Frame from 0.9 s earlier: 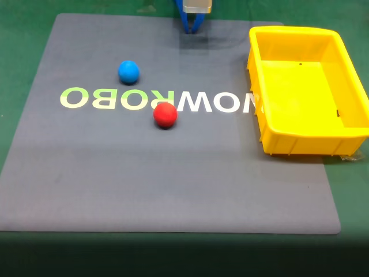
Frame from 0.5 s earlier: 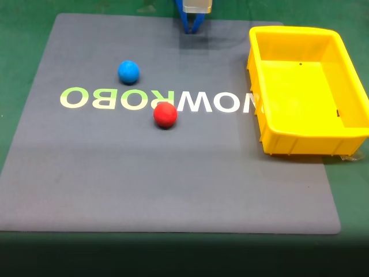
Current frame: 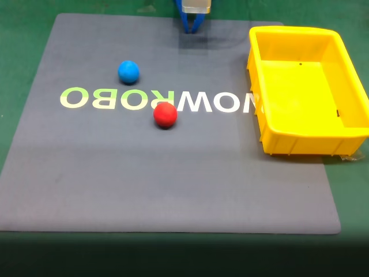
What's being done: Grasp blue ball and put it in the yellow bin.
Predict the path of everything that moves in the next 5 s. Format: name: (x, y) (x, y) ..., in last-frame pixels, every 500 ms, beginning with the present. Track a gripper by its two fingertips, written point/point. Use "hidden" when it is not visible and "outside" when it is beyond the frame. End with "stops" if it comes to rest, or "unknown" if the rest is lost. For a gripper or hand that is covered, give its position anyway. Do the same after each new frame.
blue ball: (129, 72) (129, 72) (129, 72) (129, 72) (129, 72) (129, 72) (129, 72) (128, 73) (136, 65) (179, 31) (231, 13)
blue gripper: (187, 32)/(193, 32) (187, 32)/(193, 32) (171, 23)/(196, 25) (136, 15)/(182, 22) (114, 38)/(160, 46) (105, 59)/(151, 69) (114, 73)/(154, 83) (116, 77)/(141, 86) (127, 72)/(142, 78) (171, 40)/(189, 43) (223, 24)/(242, 24)

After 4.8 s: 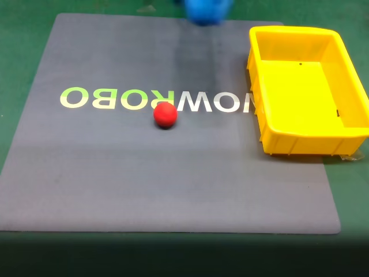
blue ball: (205, 11) (270, 16) (321, 29) (323, 72) (324, 98) stops
blue gripper: (197, 21)/(216, 22) (263, 28)/(282, 26) (315, 32)/(335, 28) (306, 27)/(336, 19) (301, 24)/(337, 14) outside (178, 35)/(184, 35) (179, 33)/(185, 32) stops

